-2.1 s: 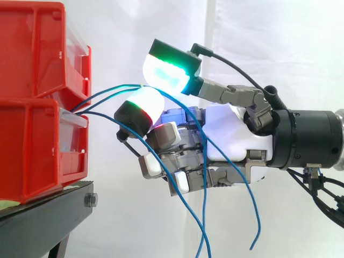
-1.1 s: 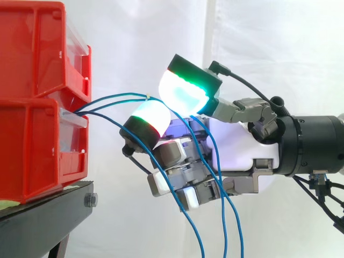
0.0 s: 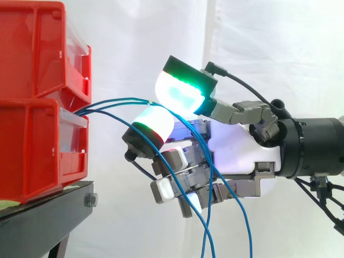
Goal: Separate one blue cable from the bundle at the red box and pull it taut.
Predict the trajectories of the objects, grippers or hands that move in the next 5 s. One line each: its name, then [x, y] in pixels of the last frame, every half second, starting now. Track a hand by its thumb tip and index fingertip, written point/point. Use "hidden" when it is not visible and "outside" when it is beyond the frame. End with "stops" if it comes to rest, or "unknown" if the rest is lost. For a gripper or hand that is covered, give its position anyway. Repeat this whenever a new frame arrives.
blue cable with yellow mark: [193, 131] [197, 128] [199, 127] [196, 129] [197, 129] [196, 130] [193, 133] [193, 134] [191, 137] [191, 136] [194, 133]
plain blue cable: [195, 134] [197, 133] [199, 133] [198, 134] [198, 134] [194, 135] [191, 138] stops
five-fingered robot hand: [170, 109]/[164, 108] [168, 104]/[165, 108] [167, 102]/[165, 108] [169, 108]/[166, 109] [171, 104]/[165, 110] [172, 106]/[163, 111] [173, 117]/[164, 114] [173, 117]/[165, 116] [170, 118]/[165, 117] [172, 119]/[166, 117] [173, 120]/[166, 115]

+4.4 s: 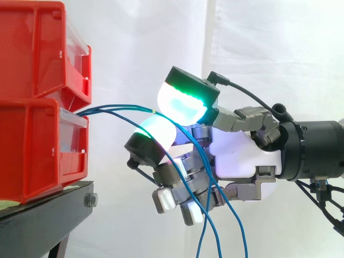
blue cable with yellow mark: [191, 137] [193, 134] [195, 130] [196, 128] [193, 129] [190, 132] [192, 131] [189, 134] [189, 133] [190, 132] [190, 130]
five-fingered robot hand: [172, 119]/[166, 117] [173, 120]/[166, 116] [174, 121]/[167, 114] [172, 112]/[166, 112] [169, 110]/[165, 112] [171, 116]/[163, 113] [176, 119]/[162, 114] [168, 116]/[160, 113] [169, 116]/[161, 113] stops

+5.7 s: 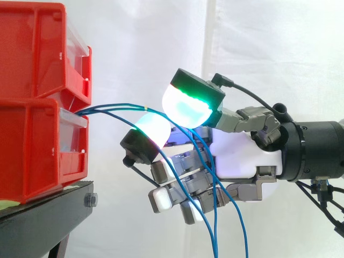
blue cable with yellow mark: [193, 132] [191, 132] [188, 134] [193, 129] [203, 125] [200, 125] [197, 128] [194, 129] [194, 129] [192, 131] [190, 132]
plain blue cable: [191, 140] [193, 139] [192, 138] [187, 142] [179, 148] stops
five-fingered robot hand: [177, 122]/[161, 114] [171, 117]/[161, 113] [170, 117]/[162, 113] [174, 118]/[166, 112] [178, 118]/[173, 111] [176, 114]/[171, 111] [171, 106]/[167, 112] [170, 111]/[166, 111] [170, 109]/[165, 111] [168, 111]/[163, 111] [167, 113]/[164, 112]

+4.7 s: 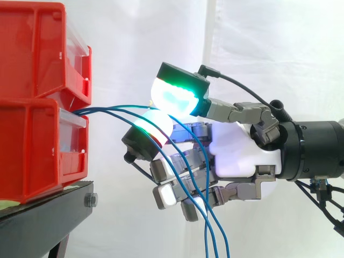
blue cable with yellow mark: [190, 132] [190, 132] [194, 131] [211, 124] [215, 124] [218, 125] [221, 126] [225, 127] [231, 130] [238, 132] [240, 133]
plain blue cable: [177, 149] [182, 147] [200, 141] [211, 138] [202, 142] [193, 145] [189, 147] [191, 146] [196, 145] [200, 143] [196, 145]
plain blue cable: [165, 156] [166, 156] [170, 155] [185, 151] [183, 151] [181, 151] [180, 152] [181, 151] [186, 146] [191, 142] [193, 143]
five-fingered robot hand: [167, 113]/[163, 111] [167, 114]/[164, 112] [172, 114]/[170, 112] [192, 111]/[189, 110] [198, 113]/[195, 112] [203, 115]/[200, 114] [206, 117]/[203, 116] [216, 121]/[213, 120] [241, 129]/[237, 128] [266, 137]/[262, 137] [263, 139]/[258, 138]

